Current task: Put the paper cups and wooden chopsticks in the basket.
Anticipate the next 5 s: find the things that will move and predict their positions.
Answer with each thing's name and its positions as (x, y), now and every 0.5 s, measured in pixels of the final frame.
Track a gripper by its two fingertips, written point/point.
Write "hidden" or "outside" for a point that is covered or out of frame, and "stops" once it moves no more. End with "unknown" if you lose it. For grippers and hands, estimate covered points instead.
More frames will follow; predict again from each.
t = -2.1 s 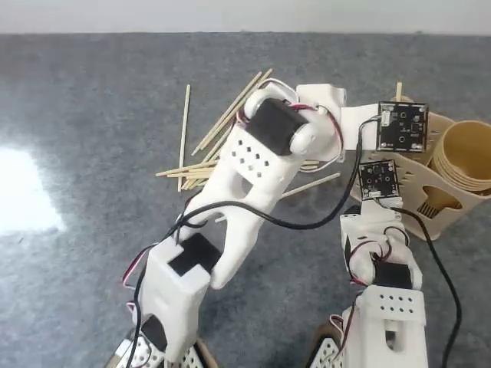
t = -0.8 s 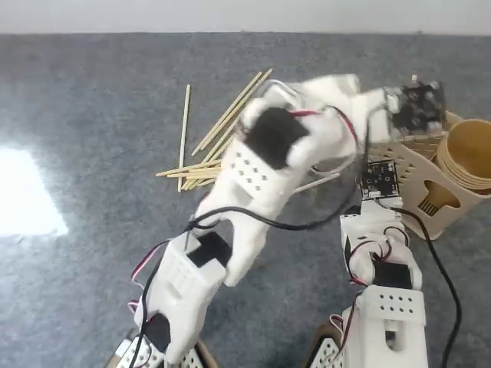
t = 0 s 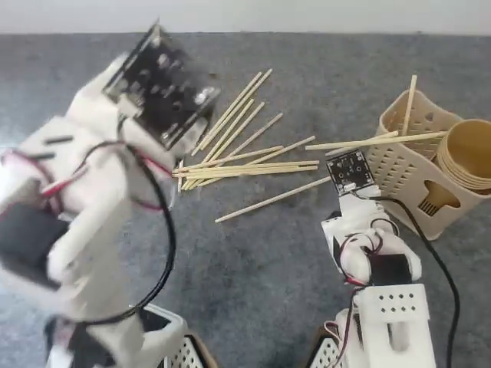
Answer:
wooden chopstick: (377, 140) (377, 140) (377, 140) (377, 140) (377, 140) (376, 141) (376, 142) (377, 145) (377, 146) (377, 146) (397, 131)
wooden chopstick: (362, 144) (362, 144) (362, 144) (362, 144) (362, 144) (362, 144) (362, 145) (364, 146) (364, 146) (364, 147) (363, 169)
left gripper: (173, 127)/(201, 140) (143, 212)/(160, 222) (149, 222)/(163, 228) (159, 227)/(171, 232) (163, 232)/(174, 236) stops
right gripper: (336, 213)/(344, 210) (342, 222)/(351, 216) (353, 211)/(371, 193) (353, 187)/(375, 158) (341, 167)/(355, 140) (334, 160)/(342, 142) (333, 157)/(339, 146) (331, 156)/(342, 132) (335, 148)/(342, 139) (342, 146)/(347, 141) (377, 120)/(388, 114)

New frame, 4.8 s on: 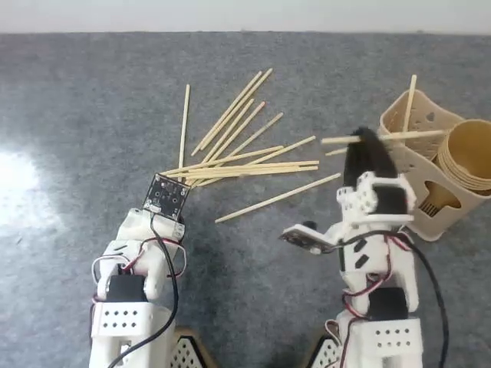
wooden chopstick: (385, 136) (414, 123) (405, 120) (428, 108) (442, 94) (439, 102) hidden hidden (433, 120) stops
wooden chopstick: (362, 146) (365, 204) stops
right gripper: (354, 133)/(362, 127) (412, 100)/(427, 94) (399, 82)/(410, 81) (426, 78)/(438, 79) (441, 72)/(453, 75) (438, 81)/(460, 85) (422, 97)/(455, 99) (399, 138)/(433, 132) (377, 198)/(401, 183) (365, 217)/(385, 202) (366, 220)/(382, 209)

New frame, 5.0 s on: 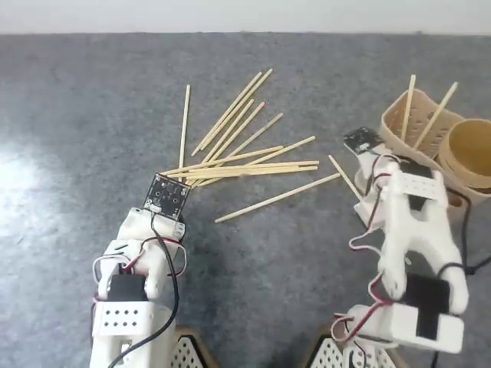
wooden chopstick: (365, 204) (365, 204) (365, 204) (361, 206) (359, 200) (361, 182) (362, 164) (384, 137) (407, 110) (429, 83) (420, 101)
right gripper: (366, 220)/(382, 209) (367, 220)/(382, 209) (367, 220)/(381, 210) (364, 220)/(373, 214) (363, 214)/(369, 210) (365, 198)/(371, 194) (367, 182)/(374, 179) (386, 154)/(394, 153) (405, 127)/(414, 126) (424, 100)/(434, 100) (415, 108)/(439, 112)

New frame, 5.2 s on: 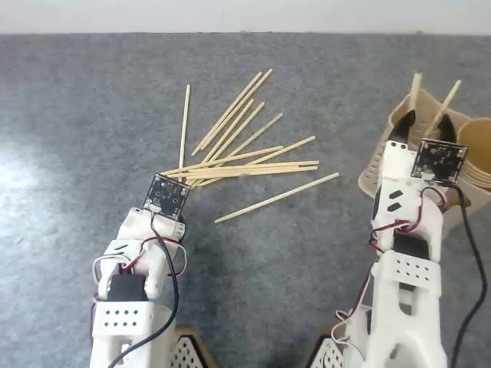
wooden chopstick: (437, 117) (436, 122) hidden hidden hidden hidden hidden hidden (365, 127) hidden hidden
wooden chopstick: (411, 113) (411, 121) (411, 120) hidden hidden hidden hidden hidden (364, 135) hidden hidden
wooden chopstick: (410, 110) (409, 117) (409, 117) hidden hidden hidden hidden hidden (364, 137) hidden hidden
beige perforated basket: (431, 164) (437, 168) (435, 167) (432, 166) (432, 165) (431, 164) (433, 158) (441, 146) (411, 134) (400, 140) (403, 143)
stack of brown paper cups: (479, 153) (483, 159) (482, 158) (480, 158) (479, 158) (479, 158) (481, 152) (486, 115) (433, 77) (443, 89) (440, 92)
right gripper: (413, 110)/(446, 114) (404, 106)/(447, 110) (393, 87)/(433, 87) (396, 93)/(435, 95) (397, 111)/(430, 115) (394, 125)/(420, 128) (399, 132)/(413, 134) (413, 130)/(421, 125) (383, 129)/(390, 121) (386, 140)/(393, 133) (390, 147)/(397, 139)

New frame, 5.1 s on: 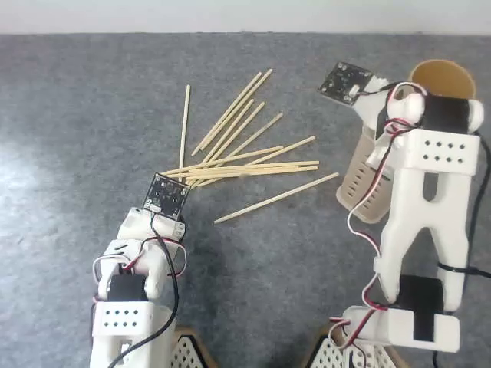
stack of brown paper cups: (440, 93) (433, 100) (432, 103) (430, 106) stops
right gripper: (391, 149)/(398, 140) (377, 156)/(392, 139) (356, 155)/(373, 132) (334, 153)/(354, 125) (308, 169)/(334, 153) (293, 185)/(320, 177) (292, 194)/(317, 188) (291, 196)/(316, 194) (288, 201)/(310, 199) (286, 197)/(309, 199) (285, 192)/(307, 199)

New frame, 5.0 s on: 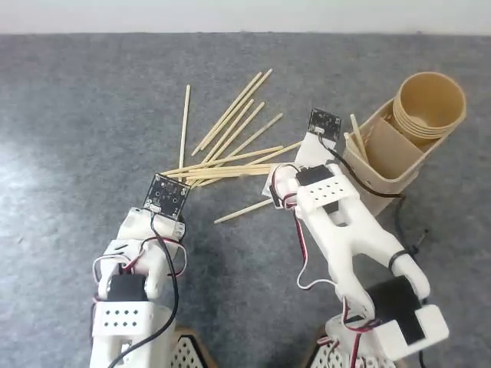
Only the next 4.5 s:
wooden chopstick: (277, 198) (278, 200) (278, 198) (280, 197) (282, 197) (280, 199) (282, 186) (298, 164) (311, 147) hidden
right gripper: (285, 192)/(307, 199) (282, 191)/(302, 200) (283, 188)/(300, 198) (287, 187)/(299, 195) (291, 186)/(298, 192) (286, 181)/(293, 184) (282, 170)/(289, 171) (291, 155)/(299, 153) (298, 129)/(309, 126) (377, 63)/(390, 61)

